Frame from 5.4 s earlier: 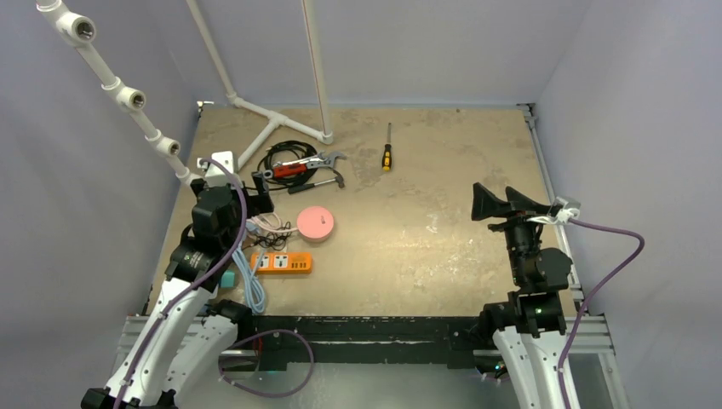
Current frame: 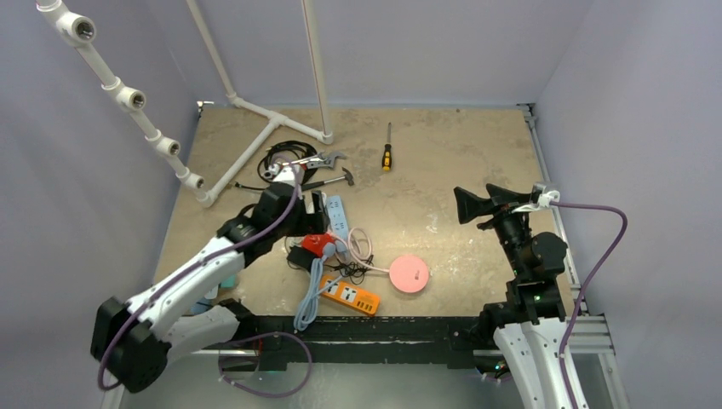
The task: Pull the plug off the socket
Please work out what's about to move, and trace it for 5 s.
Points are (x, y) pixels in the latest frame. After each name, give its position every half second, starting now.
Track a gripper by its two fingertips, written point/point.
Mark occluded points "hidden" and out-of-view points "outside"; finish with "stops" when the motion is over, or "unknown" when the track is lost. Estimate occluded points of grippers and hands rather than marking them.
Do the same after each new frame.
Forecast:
pink round socket: (408, 273) (408, 275) (408, 277) (408, 278) (408, 280) (408, 282) (408, 283) (408, 285) stops
light blue power strip: (337, 220) (339, 222) (341, 224) (343, 226) (345, 228) (346, 229) (348, 231) (350, 233) (352, 235) stops
pink coiled cable: (360, 246) (360, 248) (361, 250) (361, 251) (362, 253) (362, 255) (362, 257) (363, 259) stops
white bundled cable: (318, 209) (320, 209) (322, 210) (324, 210) (325, 210) (327, 210) (329, 211) (331, 211) stops
robot's left gripper: (299, 221)/(329, 220) (288, 249)/(317, 241) (311, 244)/(336, 236) (341, 229)/(367, 224) (363, 205)/(392, 208) (333, 190)/(361, 191) (334, 194)/(362, 196) (331, 194)/(360, 197) (331, 194)/(360, 197) (325, 193)/(354, 197) (324, 195)/(353, 199)
robot's right gripper: (457, 186)/(487, 183) (456, 186)/(486, 183) (456, 186)/(486, 183) (454, 186)/(484, 184) (435, 195)/(458, 192) (394, 227)/(408, 221) (383, 235)/(396, 230) (380, 238)/(391, 234) (390, 233)/(404, 234) (391, 246)/(403, 248) (378, 257)/(383, 257)

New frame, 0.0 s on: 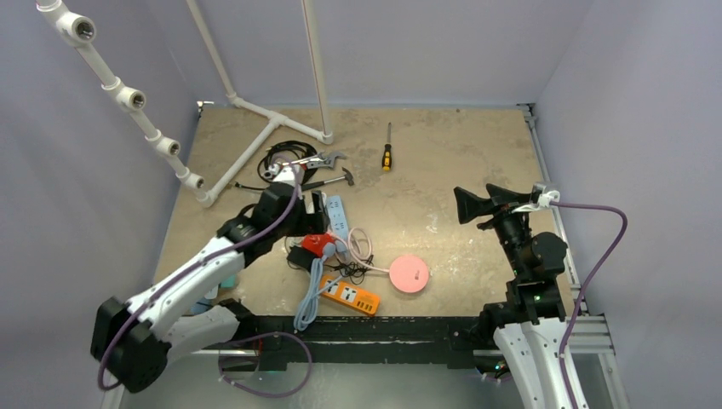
pink round socket: (408, 273) (408, 275) (408, 277) (408, 278) (408, 280) (408, 282) (408, 283) (408, 285) stops
light blue power strip: (337, 220) (339, 222) (341, 224) (343, 226) (345, 228) (347, 230) (348, 231) (350, 233) (352, 235) stops
pink coiled cable: (360, 246) (360, 248) (361, 250) (361, 252) (362, 253) (362, 255) (362, 257) (363, 259) stops
white bundled cable: (318, 209) (320, 209) (322, 210) (324, 210) (325, 210) (327, 210) (329, 211) (331, 211) stops
robot's left gripper: (299, 221)/(329, 220) (288, 249)/(317, 241) (311, 244)/(336, 236) (341, 229)/(367, 224) (363, 205)/(392, 208) (333, 190)/(361, 191) (334, 194)/(362, 196) (331, 194)/(360, 197) (331, 194)/(360, 197) (325, 193)/(354, 197) (324, 195)/(353, 199)
robot's right gripper: (457, 186)/(487, 183) (456, 186)/(486, 183) (456, 186)/(486, 183) (454, 186)/(484, 184) (435, 195)/(458, 192) (394, 227)/(408, 221) (383, 235)/(396, 230) (380, 238)/(391, 234) (390, 233)/(404, 234) (391, 246)/(403, 248) (378, 257)/(383, 257)

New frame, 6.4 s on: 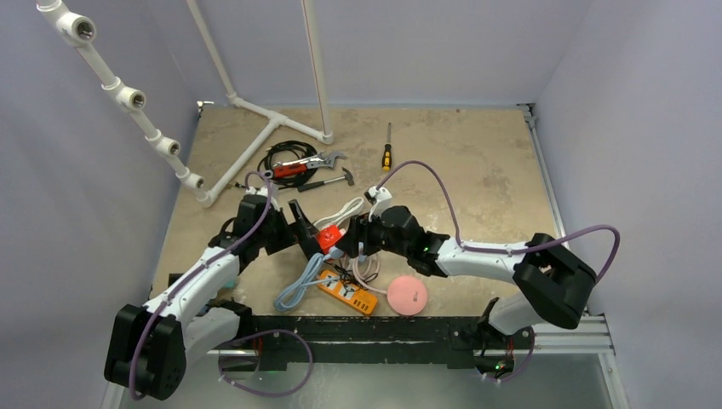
red cube socket: (329, 238) (333, 239) (336, 239) (339, 240) (343, 241) (346, 241) (349, 242) (352, 242) (356, 243) stops
light blue round plug: (335, 252) (338, 252) (341, 252) (343, 252) (346, 252) (349, 252) (352, 252) (354, 252) stops
black power adapter: (310, 245) (314, 244) (317, 244) (320, 243) (323, 242) (327, 241) (330, 240) (333, 240) (337, 239) (338, 238) hidden
pink round socket: (407, 295) (410, 295) (412, 295) (414, 295) (416, 295) (418, 296) (421, 296) (423, 296) stops
light blue coiled cable: (300, 284) (302, 282) (304, 280) (306, 278) (307, 276) (309, 274) (311, 272) (313, 270) stops
pink coiled cable: (365, 269) (368, 270) (370, 271) (373, 272) (375, 273) (377, 274) (380, 274) (382, 275) stops
thin black cord: (347, 271) (349, 272) (351, 274) (353, 275) (355, 276) (357, 278) (359, 279) (361, 280) stops
white bundled cable: (342, 212) (347, 213) (353, 214) (359, 214) (364, 215) (370, 216) (376, 216) (381, 217) (387, 218) stops
robot's left gripper: (292, 242)/(317, 231) (305, 239)/(330, 228) (332, 227)/(357, 219) (342, 195)/(370, 197) (352, 203)/(378, 213) (353, 205)/(378, 217) (353, 218)/(378, 230) (354, 221)/(379, 233) (351, 223)/(377, 237) (350, 223)/(375, 236) (356, 226)/(375, 236)
robot's right gripper: (336, 243)/(353, 236) (334, 248)/(350, 241) (344, 261)/(361, 256) (365, 246)/(384, 244) (381, 241)/(396, 242) (385, 245)/(396, 245) (380, 247)/(388, 246) (372, 251)/(377, 251) stops

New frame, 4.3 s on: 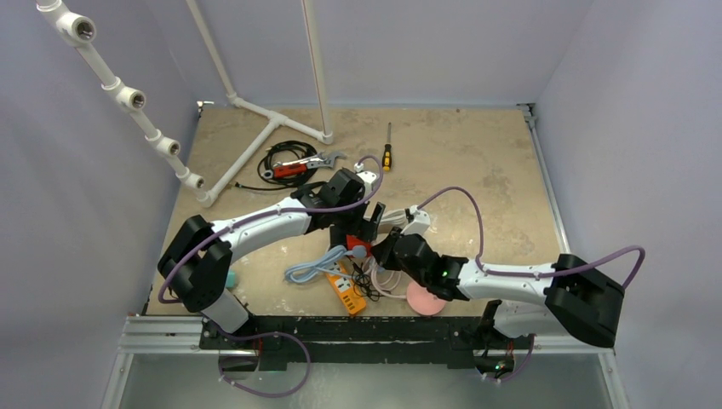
robot's left gripper: (349, 223)/(376, 236) (354, 225)/(374, 236) (358, 228)/(375, 238) (343, 208)/(371, 222) (351, 214)/(379, 220) (345, 228)/(371, 234) (340, 233)/(366, 244) (333, 250)/(356, 264) (343, 257)/(346, 259) stops
robot's right gripper: (372, 249)/(375, 249) (374, 248)/(377, 249) (377, 248)/(379, 249) (387, 241)/(390, 241) (391, 226)/(394, 226) (378, 242)/(381, 242) (377, 245)/(380, 245) (377, 249)/(380, 250) (379, 249)/(382, 249) (373, 238)/(389, 236) (371, 249)/(384, 247)

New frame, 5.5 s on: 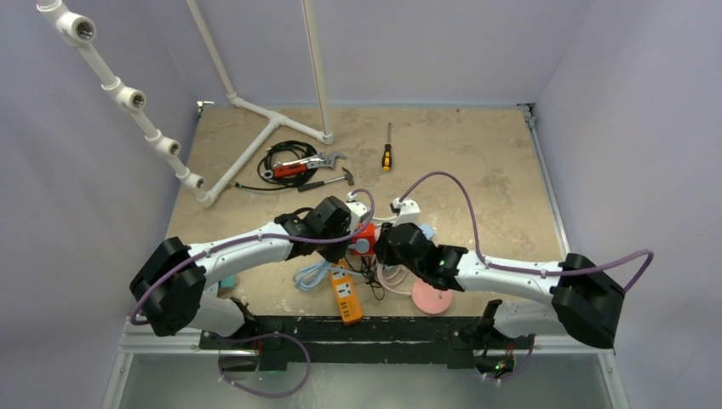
red cube socket: (364, 238) (367, 237) (370, 235) (368, 234) (367, 234) (368, 230) stops
light blue round plug: (362, 246) (366, 243) (369, 239) (367, 238) (364, 237) (366, 232) (367, 228) stops
light blue coiled cable: (319, 272) (322, 270) (325, 268) (324, 266) (323, 264) (325, 262) (326, 259) stops
pink coiled cable: (390, 275) (395, 272) (398, 269) (397, 268) (396, 268) (398, 263) stops
thin black cord: (371, 276) (376, 274) (380, 272) (378, 271) (377, 270) (380, 265) (381, 261) stops
robot's left gripper: (340, 252)/(343, 254) (340, 250)/(343, 252) (347, 245)/(349, 247) (344, 239)/(347, 241) (341, 240)/(344, 242) (344, 235)/(347, 236) (344, 232)/(347, 234) (336, 234)/(340, 235) (343, 227)/(346, 228) stops
robot's right gripper: (375, 245)/(382, 244) (380, 242)/(381, 242) (388, 238)/(389, 238) (387, 237)/(387, 237) (383, 240)/(384, 240) (388, 228)/(389, 228) (387, 228)/(388, 228) (378, 237)/(379, 237) (388, 222)/(388, 222) (385, 228)/(386, 228) (389, 228)/(390, 228)

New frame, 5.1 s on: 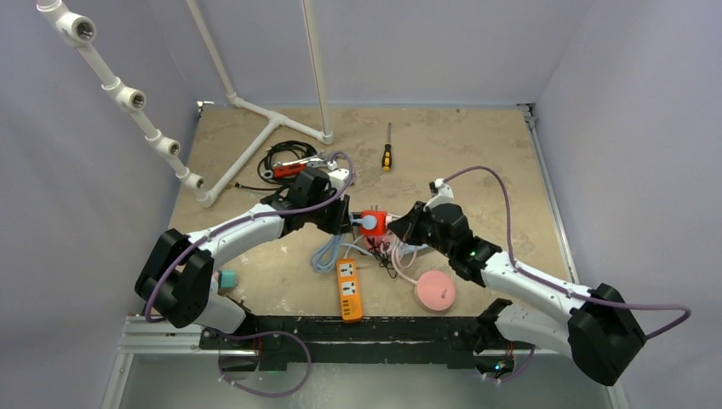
light blue round plug: (369, 223) (372, 224) (374, 228) (371, 231) (370, 232) (368, 234) (365, 235) (362, 236) stops
pink coiled cable: (404, 254) (408, 256) (409, 259) (407, 262) (406, 263) (405, 261) (401, 257) (398, 257) (395, 259) (392, 261) (389, 263)
thin black cord: (385, 256) (387, 256) (388, 258) (387, 261) (386, 262) (384, 262) (379, 261) (375, 262) (373, 263) stops
robot's left gripper: (345, 227)/(348, 228) (340, 222)/(350, 227) (329, 200)/(351, 210) (353, 206)/(370, 211) (366, 207)/(378, 210) (374, 212)/(376, 212) (368, 214)/(370, 215) (365, 214)/(367, 214) stops
robot's right gripper: (393, 223)/(393, 223) (395, 216)/(396, 216) (392, 226)/(392, 225) (389, 229)/(390, 228) (387, 228)/(388, 228) (387, 227)/(388, 227) (377, 212)/(398, 213) (376, 218)/(391, 220) (370, 220)/(383, 223) (372, 226)/(381, 230) (371, 229)/(377, 234)

